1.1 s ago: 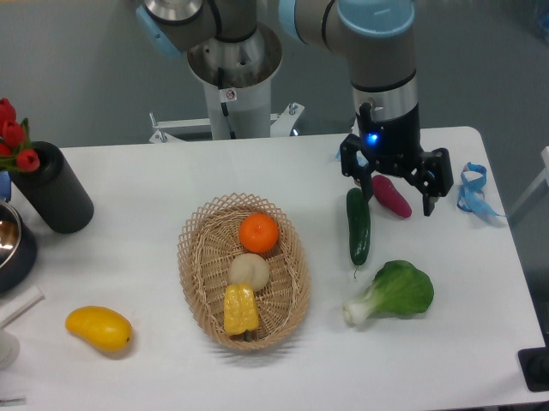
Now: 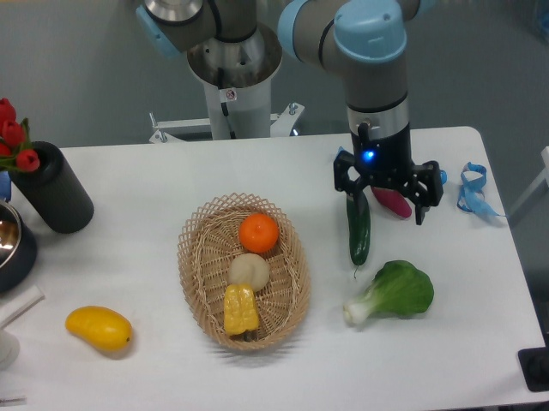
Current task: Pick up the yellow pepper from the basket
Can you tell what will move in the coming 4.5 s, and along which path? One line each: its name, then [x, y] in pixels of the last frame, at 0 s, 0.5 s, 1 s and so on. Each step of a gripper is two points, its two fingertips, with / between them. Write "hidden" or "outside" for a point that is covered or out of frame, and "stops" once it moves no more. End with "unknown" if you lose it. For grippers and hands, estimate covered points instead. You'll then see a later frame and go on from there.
yellow pepper: [241, 310] [241, 310] [241, 310] [241, 310] [241, 310] [241, 310] [239, 311] [242, 312] [261, 312] [317, 318]
gripper: [419, 221]/[364, 211] [361, 245]/[307, 239] [314, 267]/[262, 267] [285, 286]/[234, 284] [269, 306]/[220, 302] [262, 307]/[214, 303] [260, 308]/[213, 304] [249, 311]/[227, 309] [264, 305]/[246, 301] [333, 317]/[311, 313]

